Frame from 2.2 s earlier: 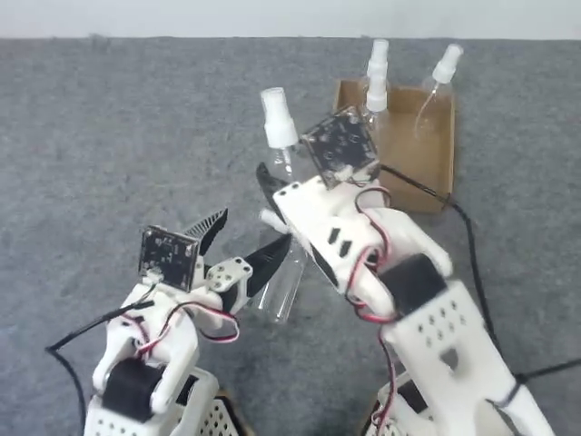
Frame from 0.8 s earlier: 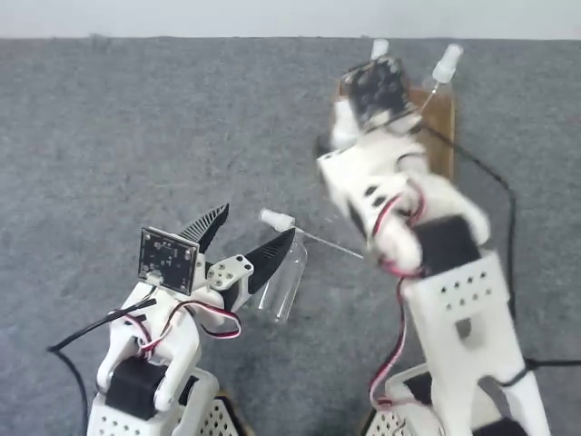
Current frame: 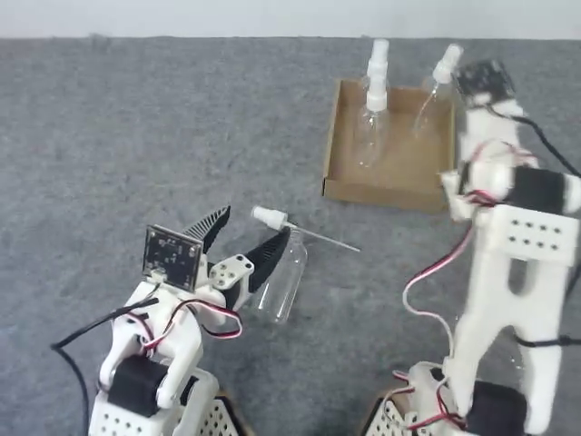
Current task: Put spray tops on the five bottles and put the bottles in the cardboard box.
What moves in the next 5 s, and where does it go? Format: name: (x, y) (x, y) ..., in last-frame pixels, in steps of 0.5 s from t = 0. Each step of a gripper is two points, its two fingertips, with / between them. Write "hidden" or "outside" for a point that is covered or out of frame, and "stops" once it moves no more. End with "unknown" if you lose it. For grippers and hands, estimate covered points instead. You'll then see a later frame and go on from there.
clear plastic bottle: hidden hidden hidden hidden hidden (475, 292) (412, 272) (382, 269) (364, 267) stops
left gripper: (231, 205)/(290, 227) (234, 210)/(287, 230) (234, 214)/(289, 234) (234, 214)/(289, 234) (234, 214)/(289, 234) (234, 214)/(289, 234) (231, 214)/(285, 233) (212, 212)/(269, 228) (201, 213)/(258, 227) (200, 217)/(257, 233) (238, 223)/(296, 249)
right gripper: (468, 193)/(502, 187) (521, 250)/(553, 239) (523, 269)/(556, 260) (510, 292)/(534, 274) (500, 312)/(512, 286) (470, 308)/(465, 277) (399, 289)/(401, 256) (370, 288)/(374, 251) (361, 273)/(378, 243) (381, 234)/(430, 231) (465, 220)/(514, 240)

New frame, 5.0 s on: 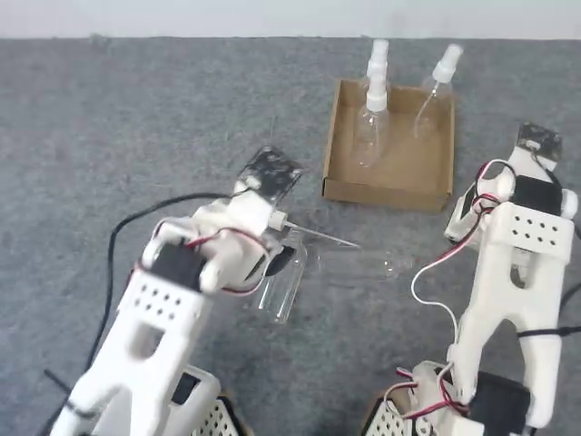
white spray top with tube: (536, 296) (536, 296) hidden hidden hidden hidden (265, 257) (234, 271) (230, 271) stops
left gripper: (238, 223)/(296, 249) (214, 209)/(271, 231) (173, 211)/(232, 227) (133, 213)/(193, 222) (91, 219)/(151, 223) (59, 226)/(118, 226) (60, 227)/(119, 226) (58, 225)/(117, 224) (79, 219)/(139, 222) (99, 214)/(159, 220) (103, 216)/(163, 223)
right gripper: (465, 220)/(514, 240) (394, 211)/(438, 239) (442, 233)/(483, 246) (491, 255)/(529, 253) (487, 235)/(515, 231) (418, 199)/(434, 199) (258, 213)/(274, 210) (232, 232)/(249, 234) (295, 207)/(330, 210) (353, 207)/(398, 222) (359, 221)/(396, 254)

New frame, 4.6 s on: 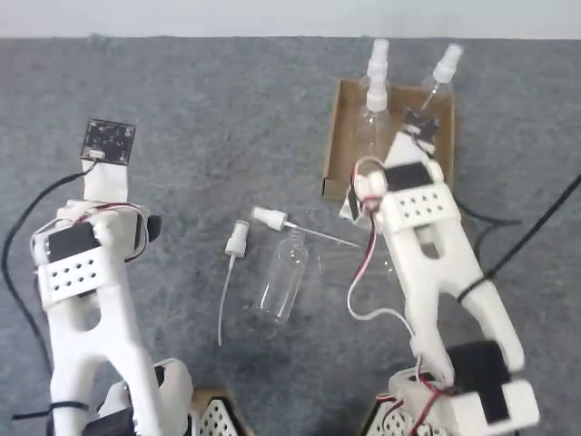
clear plastic bottle: (364, 267) (364, 267) (364, 260) (421, 263) (478, 265) (536, 268) (544, 274) (549, 282) (550, 286) hidden hidden
white spray top with tube: (230, 271) (230, 271) (230, 271) (230, 271) (230, 271) (230, 271) (218, 270) (206, 268) (198, 268) (197, 271) (193, 252)
left gripper: (101, 213)/(161, 220) (103, 217)/(163, 223) (121, 213)/(181, 221) (148, 216)/(205, 226) (176, 220)/(229, 231) (203, 223)/(253, 236) (218, 229)/(242, 236) (212, 227)/(227, 231) (201, 225)/(216, 228) (198, 227)/(213, 231) (187, 206)/(204, 209)
right gripper: (358, 213)/(401, 233) (360, 223)/(395, 259) (362, 240)/(381, 274) (413, 246)/(437, 265) (464, 253)/(492, 256) (516, 259)/(547, 246) (525, 263)/(557, 252) (530, 265)/(563, 257) (533, 265)/(568, 259) (529, 254)/(565, 250) (484, 244)/(519, 237)

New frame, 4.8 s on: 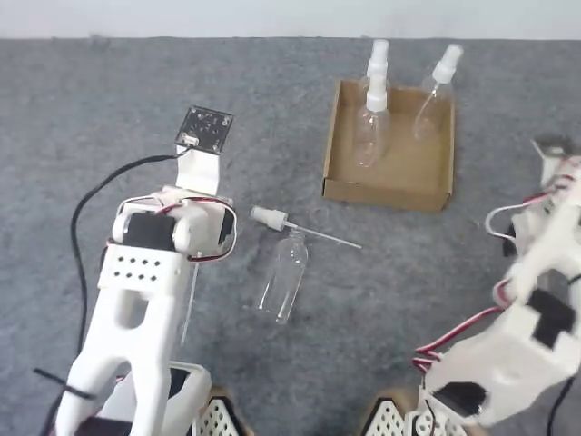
clear plastic bottle: hidden hidden hidden (277, 277) (275, 266) (274, 257) (275, 257) (276, 256) (283, 242) (287, 215) (269, 190)
white spray top with tube: (195, 269) (190, 227) (185, 185) (180, 144) (208, 172) (234, 197) (244, 205) (255, 213) (270, 201) (280, 171) (257, 143)
left gripper: (195, 225)/(211, 229) (175, 178)/(193, 178) (154, 130)/(176, 127) (133, 83)/(159, 76) (172, 122)/(197, 116) (204, 153)/(229, 148) (206, 151)/(232, 148) (208, 149)/(236, 149) (185, 155)/(220, 154) (168, 172)/(213, 175) (225, 206)/(280, 234)
right gripper: (521, 241)/(556, 236) (427, 249)/(464, 239) (333, 258)/(372, 242) (240, 267)/(280, 245) (237, 256)/(277, 234) (235, 247)/(274, 223) (237, 245)/(273, 217) (239, 242)/(272, 211) (251, 226)/(285, 195) (259, 197)/(298, 171) (236, 171)/(277, 156)

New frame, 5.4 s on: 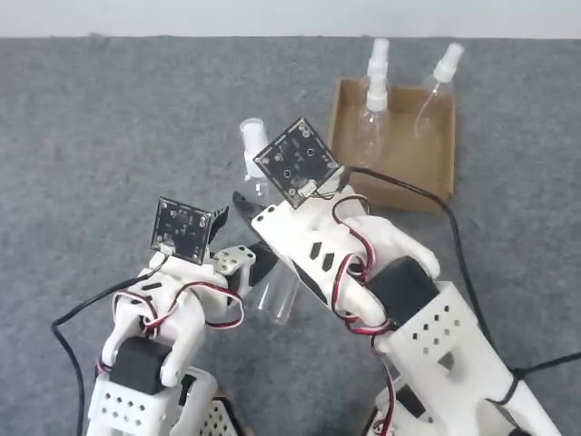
clear plastic bottle: (268, 216) (362, 181) (435, 150) (431, 149) (430, 153) hidden hidden hidden (430, 154) stops
white spray top with tube: (260, 170) (365, 137) (446, 109) (441, 112) (438, 120) hidden hidden hidden (437, 124) stops
left gripper: (229, 206)/(283, 234) (229, 207)/(287, 231) (229, 208)/(290, 229) (229, 208)/(290, 229) (229, 208)/(290, 229) (229, 208)/(290, 229) (229, 208)/(290, 229) (219, 207)/(276, 224) (167, 196)/(225, 197) (143, 202)/(204, 201) (143, 201)/(205, 201)
right gripper: (234, 193)/(276, 180) (338, 150)/(376, 146) (417, 112)/(453, 114) (415, 111)/(451, 115) (413, 118)/(448, 122) (418, 120)/(463, 124) (418, 120)/(463, 124) (410, 112)/(460, 111) (304, 189)/(352, 170) (257, 272)/(303, 257) (269, 274)/(304, 266)

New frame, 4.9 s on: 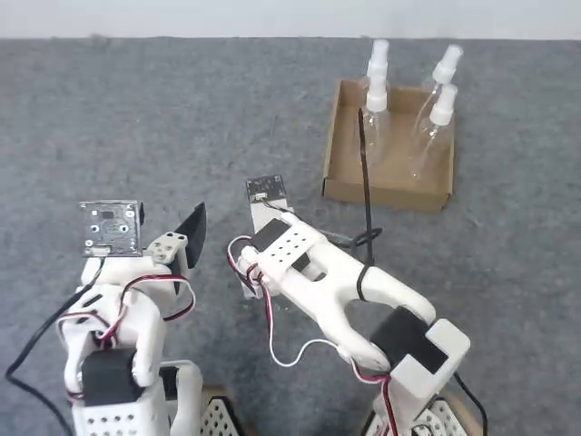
clear plastic bottle: (283, 277) hidden hidden (527, 242) (530, 248) (540, 258) (543, 261) (549, 262) (552, 254) hidden hidden
white spray top with tube: (297, 226) (297, 226) (297, 226) (292, 236) (247, 261) (242, 289) (236, 285) (229, 276) (219, 273) (214, 276) (210, 278)
left gripper: (143, 202)/(204, 202) (147, 199)/(207, 199) (207, 210)/(263, 201) (249, 220)/(297, 207) (240, 222)/(271, 227) (254, 253)/(273, 261) (250, 249)/(266, 257) (243, 238)/(258, 245) (234, 230)/(250, 237) (230, 229)/(247, 236) (233, 210)/(253, 213)
right gripper: (265, 277)/(300, 271) (284, 263)/(316, 248) (424, 258)/(458, 238) (511, 259)/(545, 241) (516, 263)/(548, 247) (521, 267)/(554, 253) (525, 265)/(558, 253) (531, 256)/(565, 247) (533, 242)/(567, 235) (536, 239)/(570, 234) (541, 219)/(575, 213)

